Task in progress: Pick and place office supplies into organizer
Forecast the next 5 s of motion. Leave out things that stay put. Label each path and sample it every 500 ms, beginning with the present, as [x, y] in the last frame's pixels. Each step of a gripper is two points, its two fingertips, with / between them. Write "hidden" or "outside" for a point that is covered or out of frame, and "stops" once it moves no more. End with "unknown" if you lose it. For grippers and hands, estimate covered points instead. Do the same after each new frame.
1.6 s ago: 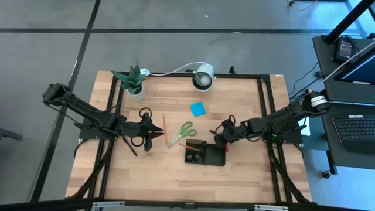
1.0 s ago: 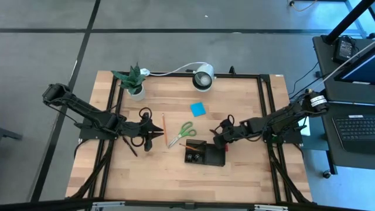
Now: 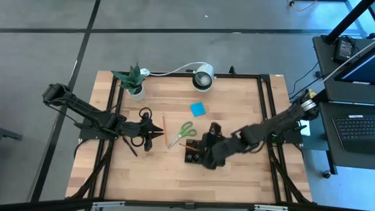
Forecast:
robot's right gripper: [197, 145]/[197, 145] [199, 159]/[199, 159] [199, 161]/[199, 161] [199, 161]/[199, 161] [198, 164]/[199, 161] [199, 166]/[200, 162] [214, 146]/[215, 141] [222, 135]/[223, 132] [222, 131]/[224, 128] [224, 136]/[226, 134] [228, 135]/[228, 135]

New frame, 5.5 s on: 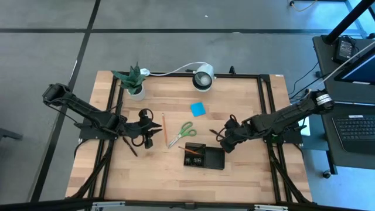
pink eraser: hidden hidden hidden hidden hidden hidden hidden [204, 149] [196, 159] hidden hidden
robot's right gripper: [227, 142]/[229, 139] [224, 145]/[228, 142] [226, 146]/[230, 143] [224, 148]/[228, 146] [224, 149]/[228, 146] [225, 148]/[227, 147] [233, 143]/[233, 142] [206, 152]/[206, 151] [196, 163]/[196, 162] stops

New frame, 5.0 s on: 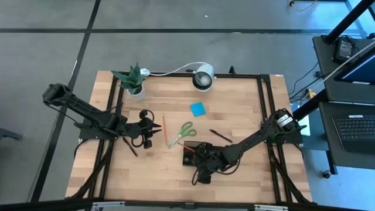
robot's left gripper: [162, 127]/[162, 130] [162, 127]/[162, 130] [162, 127]/[162, 130] [162, 127]/[162, 130] [162, 127]/[162, 130] [162, 127]/[162, 130] [161, 127]/[162, 130] [161, 131]/[161, 135] [149, 140]/[147, 145] [134, 147]/[132, 152] [133, 149]/[131, 153]
robot's right gripper: [195, 165]/[196, 162] [195, 166]/[195, 163] [195, 164]/[195, 161] [195, 163]/[195, 160] [195, 162]/[195, 159] [194, 163]/[195, 157] [193, 166]/[194, 159] [205, 156]/[207, 150] [221, 132]/[223, 126] [221, 129]/[222, 123] [220, 129]/[222, 122]

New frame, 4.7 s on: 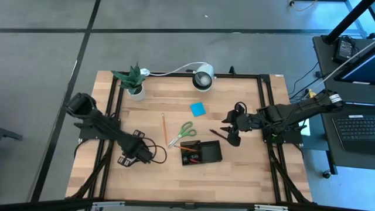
black pen: hidden hidden hidden hidden [174, 176] [190, 154] [197, 143] [198, 141] [199, 140] stops
robot's left gripper: [133, 148]/[131, 152] [134, 150]/[132, 153] [138, 156]/[137, 156] [160, 171]/[160, 171] [173, 178]/[173, 179] [193, 156]/[192, 157] [199, 141]/[199, 141] [199, 139]/[199, 139] [199, 137]/[199, 138] [199, 136]/[199, 138] [198, 137]/[196, 144]
robot's right gripper: [220, 128]/[222, 122] [220, 129]/[222, 123] [219, 128]/[221, 122] [219, 129]/[220, 123] [220, 136]/[221, 130] [212, 141]/[212, 134] [204, 152]/[203, 145] [199, 150]/[199, 142] [198, 146]/[198, 140] stops

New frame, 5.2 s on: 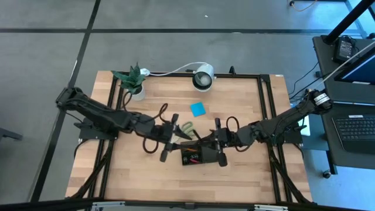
black pen: [198, 137] [205, 129] [202, 134] [195, 143] hidden hidden [190, 141] [190, 141] [190, 141] [192, 143] [193, 145]
robot's left gripper: [193, 139]/[191, 147] [173, 138]/[172, 145] [170, 132]/[170, 139] [169, 132]/[169, 138] [169, 132]/[169, 138] [169, 132]/[169, 138] [169, 130]/[169, 136] [169, 130]/[169, 136] [169, 128]/[170, 135] stops
robot's right gripper: [198, 144]/[198, 142] [215, 130]/[215, 127] [217, 131]/[217, 128] [213, 135]/[212, 133] [213, 135]/[212, 133] [212, 136]/[211, 134] [211, 134]/[210, 132] [205, 125]/[204, 124] [204, 128]/[202, 127] [203, 130]/[202, 130] [203, 133]/[201, 133]

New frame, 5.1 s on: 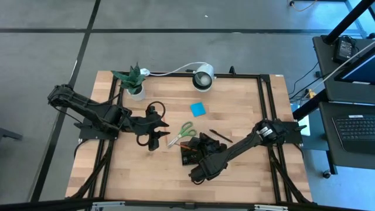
robot's left gripper: [169, 126]/[170, 132] [169, 126]/[170, 133] [169, 126]/[170, 133] [169, 129]/[169, 135] [166, 129]/[167, 135] [162, 128]/[164, 134] stops
robot's right gripper: [203, 134]/[201, 133] [204, 135]/[201, 134] [199, 137]/[196, 135] [204, 140]/[204, 134] [219, 119]/[222, 108] [213, 129]/[215, 120] [212, 132]/[215, 124] [211, 132]/[214, 126] [212, 132]/[215, 126] [213, 132]/[215, 128] [214, 131]/[215, 130]

